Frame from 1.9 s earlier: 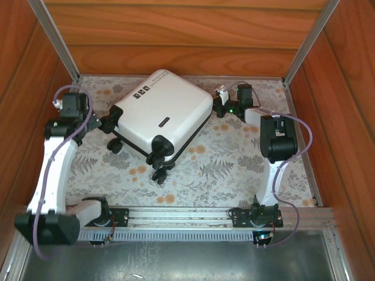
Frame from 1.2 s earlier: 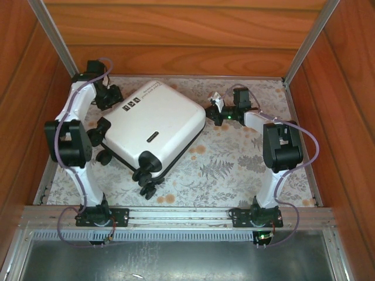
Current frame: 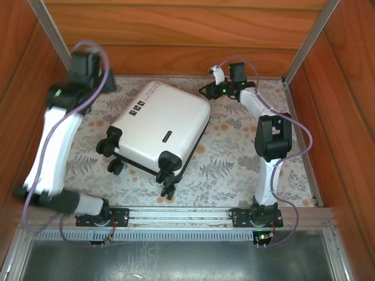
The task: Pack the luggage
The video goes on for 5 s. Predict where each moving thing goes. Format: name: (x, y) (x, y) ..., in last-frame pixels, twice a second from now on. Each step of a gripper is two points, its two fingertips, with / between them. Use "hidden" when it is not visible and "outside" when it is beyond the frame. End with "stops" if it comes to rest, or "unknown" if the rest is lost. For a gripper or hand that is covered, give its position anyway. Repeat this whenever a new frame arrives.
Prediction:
white wheeled suitcase: (158, 133) (159, 132) (168, 115) (171, 97) (171, 97) (171, 97) (158, 100) (145, 102) (142, 105) (144, 105) (151, 104)
robot's left gripper: (95, 79)/(113, 77) (113, 151)/(119, 150) (115, 126)/(121, 124) (111, 64)/(125, 62) (108, 126)/(122, 122) (113, 139)/(126, 133) (116, 135)/(128, 128) (107, 132)/(118, 124) (91, 125)/(101, 115) (92, 112)/(101, 103) (102, 97)/(113, 91)
robot's right gripper: (199, 91)/(208, 87) (201, 84)/(204, 83) (206, 98)/(208, 97) (203, 136)/(205, 135) (224, 114)/(232, 117) (211, 110)/(215, 117) (207, 112)/(207, 113) (178, 137)/(180, 137) (174, 149)/(182, 147) (202, 86)/(207, 87) (190, 104)/(192, 104)

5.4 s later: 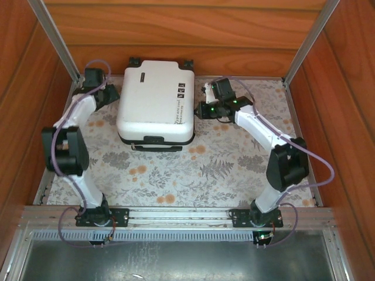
white wheeled suitcase: (157, 104) (157, 104) (157, 104) (163, 102) (168, 100) (172, 98) stops
robot's left gripper: (105, 99)/(118, 93) (116, 144)/(134, 139) (120, 135)/(143, 134) (96, 139)/(113, 127) (122, 144)/(134, 133) (123, 139)/(136, 130) (118, 138)/(134, 129) (117, 133)/(134, 124) (117, 133)/(134, 125) (118, 134)/(135, 126) (123, 136)/(137, 129)
robot's right gripper: (193, 113)/(197, 113) (191, 104)/(201, 104) (187, 134)/(195, 129) (145, 170)/(151, 160) (140, 155)/(148, 145) (169, 150)/(181, 139) (164, 158)/(175, 146) (160, 153)/(171, 141) (159, 148)/(169, 139) (158, 144)/(168, 137) (160, 141)/(171, 132)

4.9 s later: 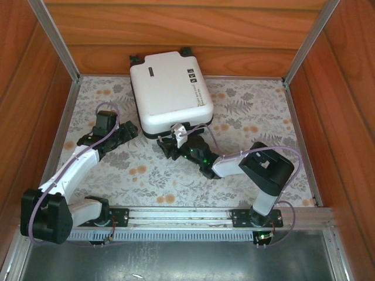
robot's left gripper: (122, 136)/(137, 128) (125, 137)/(138, 130) (128, 137)/(140, 131) (129, 138)/(141, 132) (131, 138)/(142, 132) (133, 138)/(143, 133) (133, 138)/(143, 133) (133, 138)/(143, 133) (134, 138)/(144, 133) (130, 132)/(140, 128) (119, 119)/(130, 116)
robot's right gripper: (159, 141)/(170, 132) (160, 143)/(170, 134) (158, 143)/(167, 135) (157, 146)/(166, 138) (157, 145)/(164, 138) (155, 145)/(162, 138) (157, 144)/(162, 139) (158, 141)/(161, 138) (158, 138)/(160, 137) (162, 138)/(162, 138) (163, 153)/(163, 153)

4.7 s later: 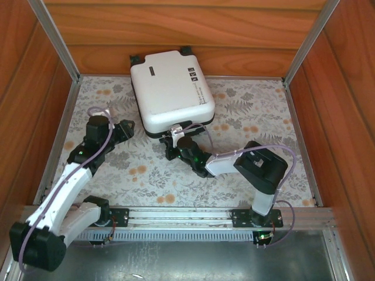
white wheeled suitcase: (172, 95) (178, 106) (187, 117) (195, 115) (200, 115) (200, 114) (199, 113) stops
robot's left gripper: (123, 127)/(134, 123) (129, 111)/(141, 109) (169, 94)/(175, 94) (180, 96)/(180, 96) (179, 93)/(179, 93) (178, 90)/(178, 90) stops
robot's right gripper: (163, 141)/(163, 141) (166, 162)/(166, 162) (189, 165)/(189, 165) (211, 162)/(211, 162) (223, 159)/(223, 159) (225, 153)/(225, 153) (231, 149)/(231, 149) (238, 142)/(238, 142) (242, 136)/(242, 136) (246, 131)/(246, 131) (246, 125)/(246, 125)

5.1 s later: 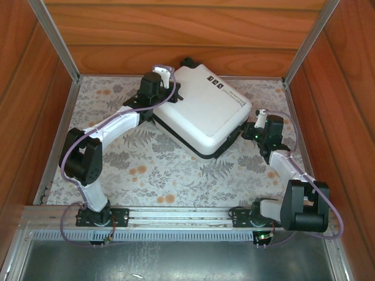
white wheeled suitcase: (200, 111) (200, 111) (201, 108) (202, 106) (202, 106) (202, 106) (202, 106) (202, 106) (188, 101) (175, 96) (171, 95)
robot's left gripper: (178, 89)/(178, 89) (178, 89)/(178, 89) (180, 89)/(180, 89) (173, 93)/(174, 93) (132, 138)/(142, 136) (139, 115)/(148, 110) (145, 111)/(152, 107) (151, 132)/(159, 129) (152, 117)/(159, 114) (126, 111)/(137, 105) (137, 163)/(148, 153)
robot's right gripper: (246, 124)/(246, 124) (253, 118)/(253, 118) (255, 110)/(255, 110) (275, 107)/(282, 113) (249, 89)/(254, 93) (235, 90)/(237, 91) (216, 102)/(218, 102) (249, 91)/(250, 91) (239, 100)/(240, 100) (206, 119)/(207, 119) (216, 131)/(223, 132)

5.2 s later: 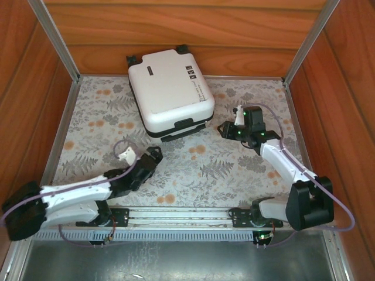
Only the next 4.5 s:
white wheeled suitcase: (171, 95) (171, 95) (170, 92) (168, 90) (165, 92) (164, 93) (164, 93) (164, 93) (163, 95) (165, 99)
robot's left gripper: (147, 161)/(159, 148) (183, 151)/(187, 137) (191, 132)/(191, 125) (185, 129)/(185, 126) (179, 133)/(179, 130) (179, 134)/(178, 132) (179, 135)/(178, 132) (179, 135)/(178, 133) (173, 144)/(173, 141) (169, 150)/(168, 147)
robot's right gripper: (218, 128)/(225, 130) (222, 127)/(229, 129) (223, 132)/(230, 133) (214, 140)/(221, 140) (191, 143)/(200, 140) (185, 135)/(193, 132) (188, 133)/(196, 131) (190, 129)/(191, 129) (194, 134)/(194, 134) (202, 134)/(202, 134)

